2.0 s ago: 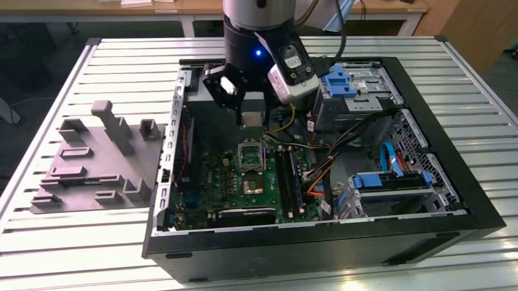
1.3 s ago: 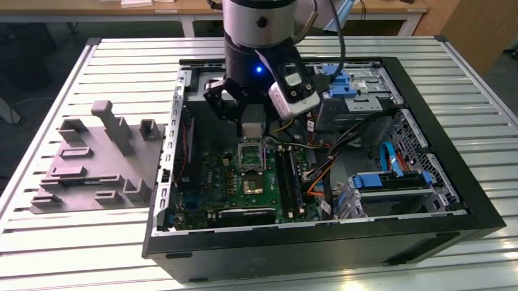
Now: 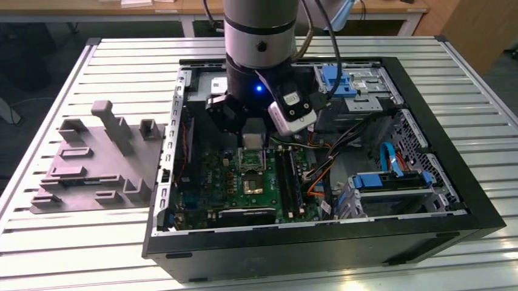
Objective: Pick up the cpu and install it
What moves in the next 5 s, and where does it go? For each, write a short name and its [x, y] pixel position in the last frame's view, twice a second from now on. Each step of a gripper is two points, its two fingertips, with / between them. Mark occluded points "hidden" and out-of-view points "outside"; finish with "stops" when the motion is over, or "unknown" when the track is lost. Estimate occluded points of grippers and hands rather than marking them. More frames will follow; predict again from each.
square silver CPU chip: [253, 141] [253, 147] [253, 151] [253, 155] [253, 159] [253, 163] [253, 165] [253, 166] [253, 168] [253, 171] [253, 174]
gripper: [266, 145]/[244, 146] [266, 149]/[244, 150] [267, 155]/[245, 156] [267, 160]/[245, 161] [267, 163]/[245, 164] [267, 166]/[246, 167] [267, 169]/[246, 170] [267, 170]/[246, 171] [267, 171]/[246, 172] [267, 174]/[246, 175] [266, 177]/[246, 178]

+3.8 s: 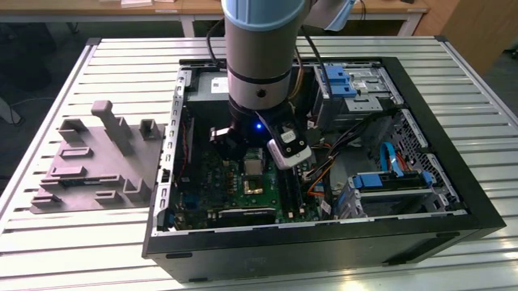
square silver CPU chip: [253, 167] [253, 170] [253, 173] [253, 175] [253, 178] [253, 180] [253, 181] stops
gripper: [267, 170]/[246, 171] [267, 173]/[246, 174] [266, 176]/[246, 177] [266, 179]/[246, 180] [266, 181]/[247, 182] [266, 183]/[247, 184] stops

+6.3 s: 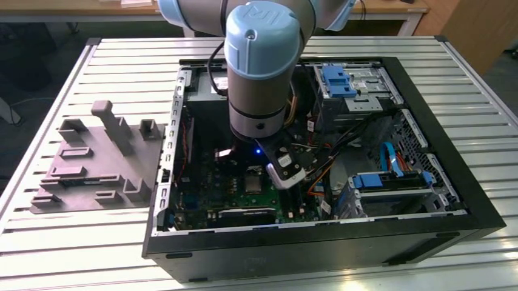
gripper: [266, 183]/[246, 185] [265, 183]/[247, 185] [265, 183]/[247, 185] [267, 183]/[245, 184] [267, 180]/[245, 182] [264, 179]/[247, 181] [259, 180]/[253, 181] stops

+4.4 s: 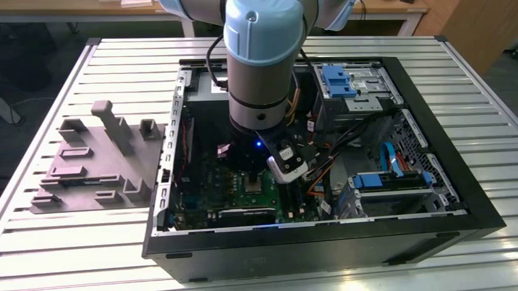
gripper: [256, 180]/[256, 180] [256, 180]/[256, 180] [255, 178]/[255, 179] [255, 173]/[255, 173] [255, 167]/[254, 167] [255, 164]/[254, 164] [255, 165]/[254, 165] [255, 165]/[254, 165] [256, 166]/[256, 166] [262, 165]/[261, 166] [263, 166]/[263, 166]

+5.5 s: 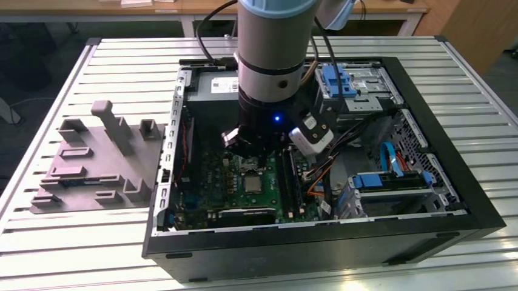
gripper: [263, 166]/[263, 166] [263, 162]/[263, 162] [263, 159]/[263, 159] [265, 159]/[264, 159] [270, 158]/[270, 158] [273, 153]/[273, 153] [273, 151]/[272, 151] [271, 152]/[271, 152] [273, 151]/[273, 152] [275, 147]/[275, 147] [276, 144]/[276, 144]

